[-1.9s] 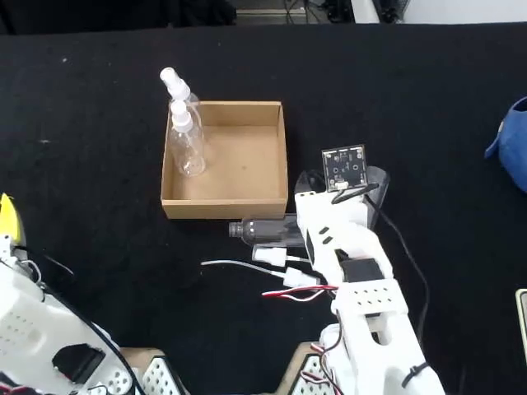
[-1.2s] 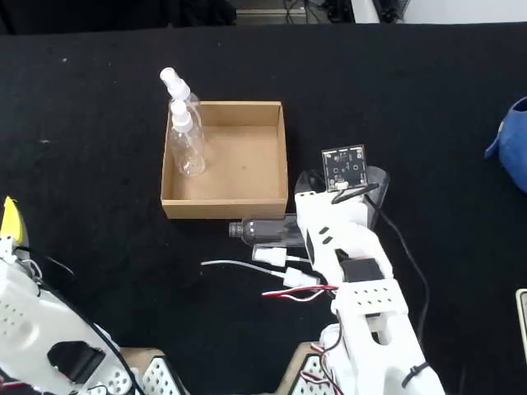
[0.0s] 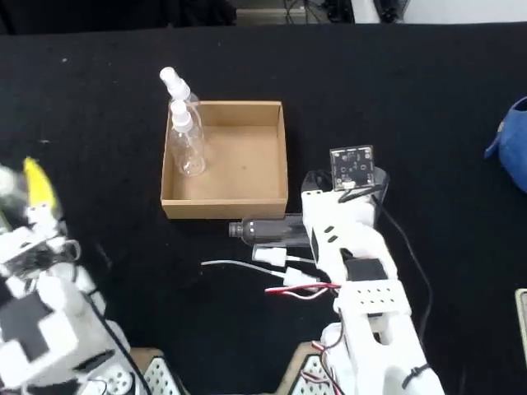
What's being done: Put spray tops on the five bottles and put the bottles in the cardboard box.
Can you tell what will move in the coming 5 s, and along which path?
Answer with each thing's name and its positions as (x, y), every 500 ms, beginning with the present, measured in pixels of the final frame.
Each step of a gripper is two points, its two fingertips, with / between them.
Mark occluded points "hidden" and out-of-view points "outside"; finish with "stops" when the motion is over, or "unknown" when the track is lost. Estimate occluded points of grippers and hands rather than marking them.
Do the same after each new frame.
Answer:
clear bottle with white spray top: (15, 194) (84, 153) (138, 151) (149, 151) (159, 152) (173, 155) (173, 154) (174, 158) (174, 159) stops
left gripper: (0, 179)/(28, 159) (54, 137)/(108, 126) (113, 132)/(166, 129) (126, 134)/(177, 133) (138, 135)/(189, 137) (153, 135)/(203, 139) (154, 134)/(203, 137) (157, 138)/(203, 142) (157, 141)/(202, 144) (157, 143)/(202, 146) (157, 142)/(207, 148)

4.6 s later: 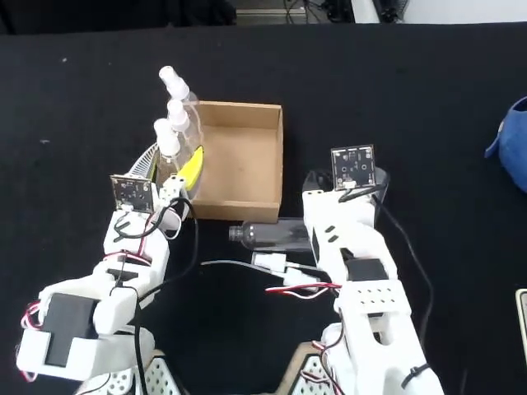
left gripper: (157, 143)/(202, 146) (157, 142)/(208, 149) (156, 141)/(215, 151) (153, 140)/(218, 153) (144, 144)/(208, 155) (137, 165)/(191, 173) (130, 187)/(175, 190) (71, 201)/(101, 193) (86, 212)/(109, 207) (106, 205)/(125, 201) (126, 198)/(142, 194)

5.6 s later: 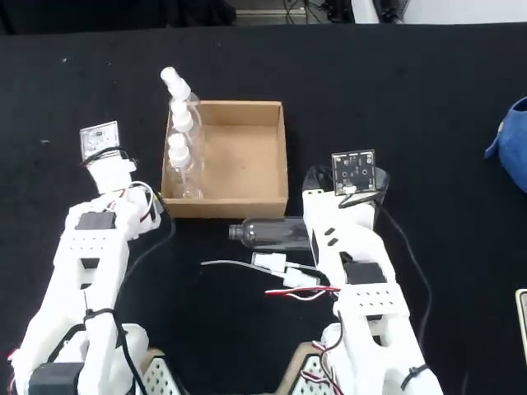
clear open bottle: (365, 207) (365, 207) (365, 207) (365, 207) (365, 207) (365, 208) (364, 212) (377, 216) (409, 221) (402, 226) (401, 228)
left gripper: (144, 197)/(157, 194) (137, 196)/(151, 193) (124, 202)/(138, 199) (117, 204)/(131, 201) (110, 206)/(124, 202) (105, 208)/(119, 203) (108, 208)/(122, 203) stops
right gripper: (314, 166)/(330, 167) (314, 166)/(330, 167) (308, 180)/(326, 176) (324, 182)/(349, 181) (341, 184)/(373, 187) (353, 188)/(390, 193) (350, 199)/(386, 204) (362, 206)/(396, 214) (399, 206)/(429, 224) (401, 210)/(433, 211) (414, 216)/(444, 199)

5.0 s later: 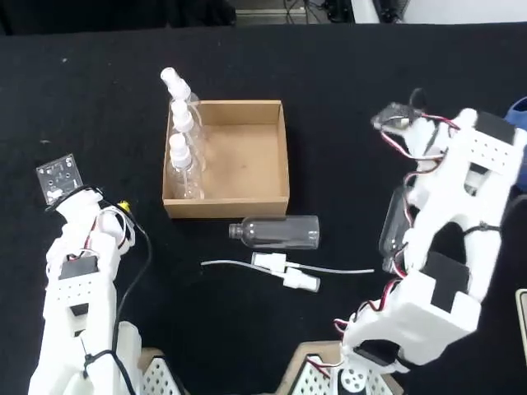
clear open bottle: (401, 228) (401, 228) (399, 229) (392, 232) (385, 236) (410, 237) (414, 241) (411, 244) (411, 244) (406, 244) (422, 226)
right gripper: (414, 216)/(444, 199) (420, 236)/(445, 206) (407, 242)/(431, 210) (406, 253)/(426, 221) (405, 264)/(421, 233) (412, 264)/(438, 245) (408, 266)/(443, 252) (403, 259)/(448, 248) (391, 252)/(431, 241) (389, 249)/(424, 239) (407, 237)/(442, 229)

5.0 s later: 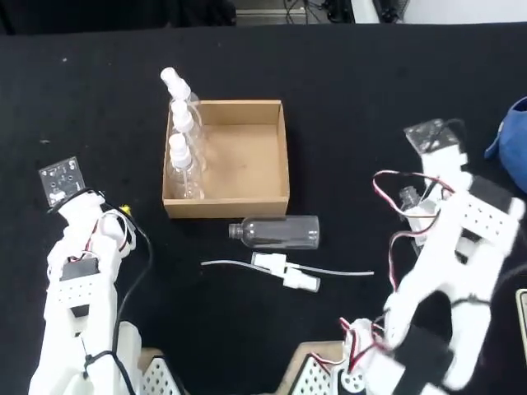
clear open bottle: (422, 226) (422, 216) (458, 224) hidden hidden hidden hidden hidden hidden hidden hidden
left gripper: (110, 209)/(126, 207) (125, 222)/(146, 228) (168, 263)/(187, 289) (257, 278)/(269, 315) (287, 279)/(299, 316) (292, 285)/(301, 327) (293, 281)/(301, 323) (291, 275)/(300, 310) (270, 270)/(278, 295) (247, 232)/(260, 250) (220, 143)/(250, 160)
right gripper: (407, 237)/(442, 229) (404, 229)/(443, 229) (439, 233)/(477, 240) outside outside outside outside outside outside outside outside

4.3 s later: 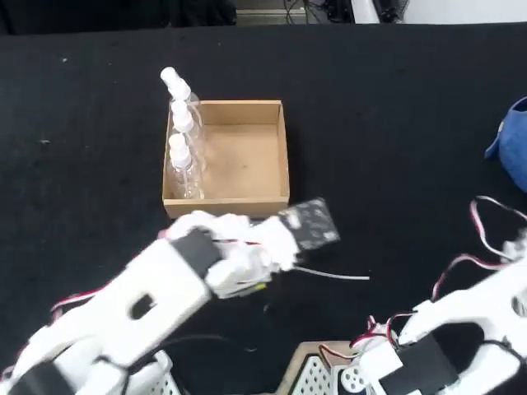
clear open bottle: hidden hidden hidden (304, 143) (289, 152) (280, 160) (268, 168) (274, 164) (279, 164) (283, 167) (284, 167)
white spray top with tube: hidden hidden hidden (216, 59) (236, 58) (246, 48) (242, 44) hidden hidden (62, 336) (60, 333)
left gripper: (258, 267)/(264, 286) (231, 179)/(254, 196) (203, 90)/(244, 105) (195, 40)/(246, 54) (217, 40)/(264, 53) (226, 28)/(272, 41) (223, 24)/(276, 39) (216, 27)/(272, 44) (148, 83)/(190, 88) (25, 230)/(43, 216) outside
right gripper: outside outside outside (280, 142)/(330, 135) (265, 149)/(312, 139) (255, 159)/(299, 144) (242, 168)/(283, 146) (249, 161)/(293, 143) (255, 162)/(299, 147) (261, 165)/(303, 151) (262, 166)/(304, 151)

